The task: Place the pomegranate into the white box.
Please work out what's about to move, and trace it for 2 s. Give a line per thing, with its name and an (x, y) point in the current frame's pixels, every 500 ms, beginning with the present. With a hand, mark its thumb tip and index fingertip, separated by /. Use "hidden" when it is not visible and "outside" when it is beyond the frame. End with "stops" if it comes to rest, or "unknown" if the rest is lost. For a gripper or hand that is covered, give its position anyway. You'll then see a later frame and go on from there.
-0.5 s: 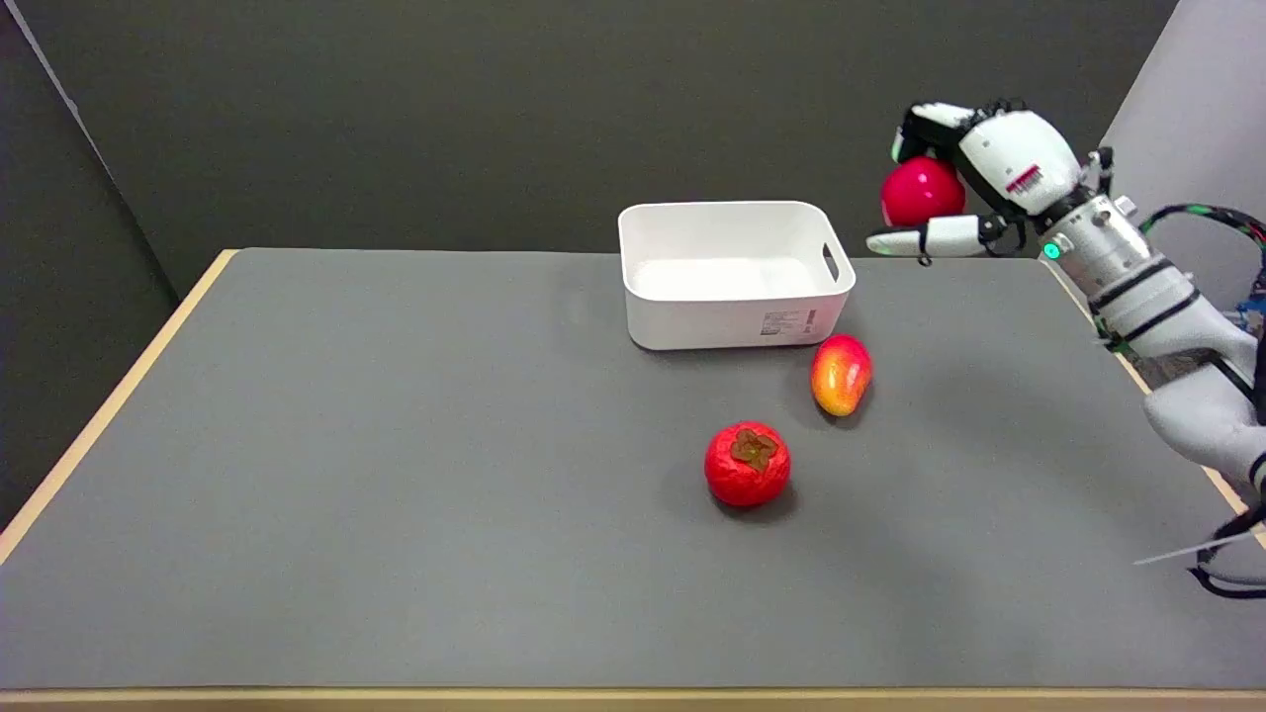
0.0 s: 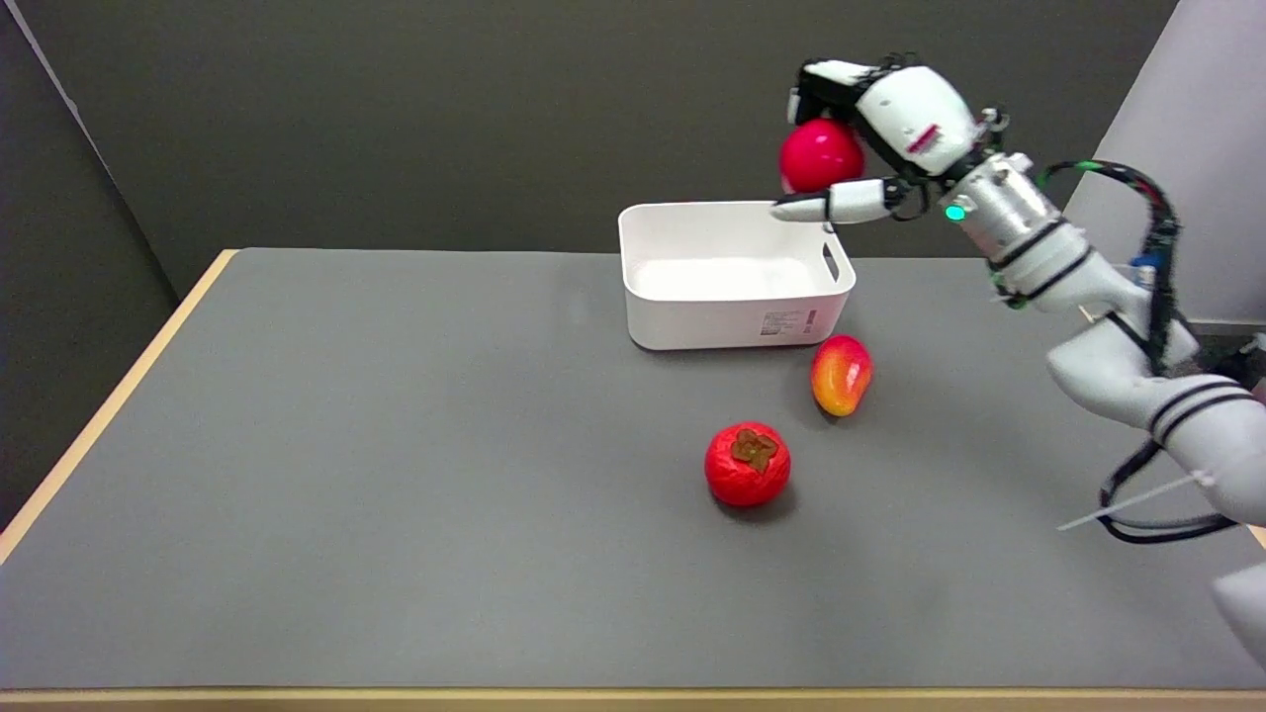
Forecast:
smooth round red pomegranate: (821, 158) (740, 172) (728, 202) (730, 243) (694, 291)
white five-fingered robot hand: (773, 210)/(793, 119) (698, 218)/(716, 136) (686, 239)/(708, 172) (702, 208)/(688, 144) (686, 184)/(683, 111)

